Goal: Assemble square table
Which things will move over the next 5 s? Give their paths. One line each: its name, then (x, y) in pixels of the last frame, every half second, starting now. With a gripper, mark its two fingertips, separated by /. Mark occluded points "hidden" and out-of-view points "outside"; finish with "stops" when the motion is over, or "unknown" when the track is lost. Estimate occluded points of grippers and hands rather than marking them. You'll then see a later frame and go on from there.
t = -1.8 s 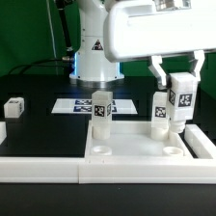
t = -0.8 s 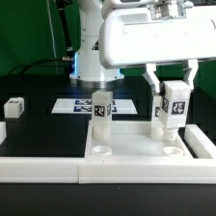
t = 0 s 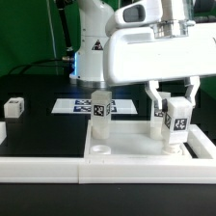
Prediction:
white table leg with tags: (177, 125) (178, 131) (185, 131) (186, 131) (187, 130) (187, 130) (187, 130) (187, 130) (187, 130) (189, 129) (192, 128)
white square tabletop: (134, 141) (136, 141) (142, 142) (144, 142) (145, 142) (145, 142) (145, 142) (145, 142) (146, 142) (149, 141) (152, 140)
white table leg with tags: (101, 110) (105, 109) (107, 111) (108, 111) (109, 111) (109, 111) (109, 111) (109, 111) (109, 111) (112, 111) (116, 110)
white table leg with tags: (160, 111) (163, 111) (165, 111) (166, 111) (167, 111) (167, 111) (167, 111) (167, 111) (167, 111) (170, 110) (174, 110)
gripper: (166, 110)/(184, 108) (167, 117)/(185, 115) (175, 117)/(192, 116) (171, 117)/(200, 115) (166, 118)/(205, 114) (169, 117)/(208, 113) (173, 121)/(212, 113) (169, 121)/(208, 113) (179, 119)/(197, 116) (182, 116)/(202, 116) (185, 115)/(202, 118)

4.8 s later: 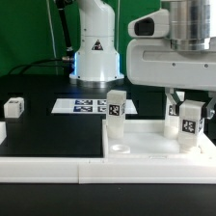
white table leg with tags: (191, 127) (192, 128) (193, 130) (194, 130) (194, 130) (194, 130) (193, 130) (191, 131) (192, 133) stops
gripper: (184, 114)/(203, 117) (186, 115)/(201, 119) (196, 116)/(201, 123) (188, 114)/(210, 123) (179, 117)/outside (173, 125)/(214, 125) (185, 125)/(205, 126) (185, 125)/(200, 129) (187, 125)/(196, 130) (185, 124)/(199, 131) (182, 122)/outside

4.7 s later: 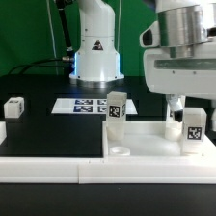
gripper: (183, 122)/(212, 129) (177, 123)/outside (173, 129)/outside (182, 129)/(201, 131) (184, 127)/(194, 132) (189, 127)/(192, 132) (182, 122)/outside (176, 126)/outside (187, 128)/(208, 129) (185, 127)/(201, 131) (188, 126)/(197, 131)

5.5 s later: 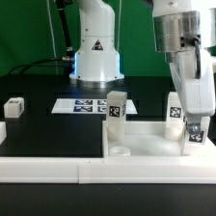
gripper: (192, 125)/(195, 131) (189, 121)/(207, 134) (175, 123)/(214, 130) (177, 128)/(214, 129) (185, 127)/(205, 130) (184, 125)/(198, 130) (188, 125)/(196, 130) (192, 124)/(193, 130) (192, 124)/(190, 130) (191, 121)/(189, 133) (191, 116)/(190, 128)

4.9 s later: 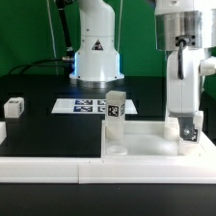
gripper: (191, 121)/(189, 134) (190, 108)/(194, 119) (190, 108)/(194, 120) (190, 108)/(194, 120) (189, 108)/(195, 119) (145, 89)/(163, 94) (137, 92)/(168, 94) (73, 92)/(108, 91) (49, 93)/(87, 92) (43, 95)/(81, 92) (1, 100)/(34, 96)

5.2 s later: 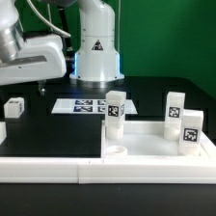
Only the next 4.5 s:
white table leg with tags: (15, 107) (15, 107) (15, 107) (15, 107) (15, 107) (15, 107) (15, 94) (15, 70) (20, 71) (46, 65)
gripper: (3, 99)/(36, 95) (1, 103)/(32, 98) outside/(23, 97) outside/(25, 99) outside/(27, 103) (7, 104)/(19, 103) (7, 102)/(19, 101) (8, 65)/(22, 63) (8, 65)/(23, 64) (50, 56)/(67, 57)

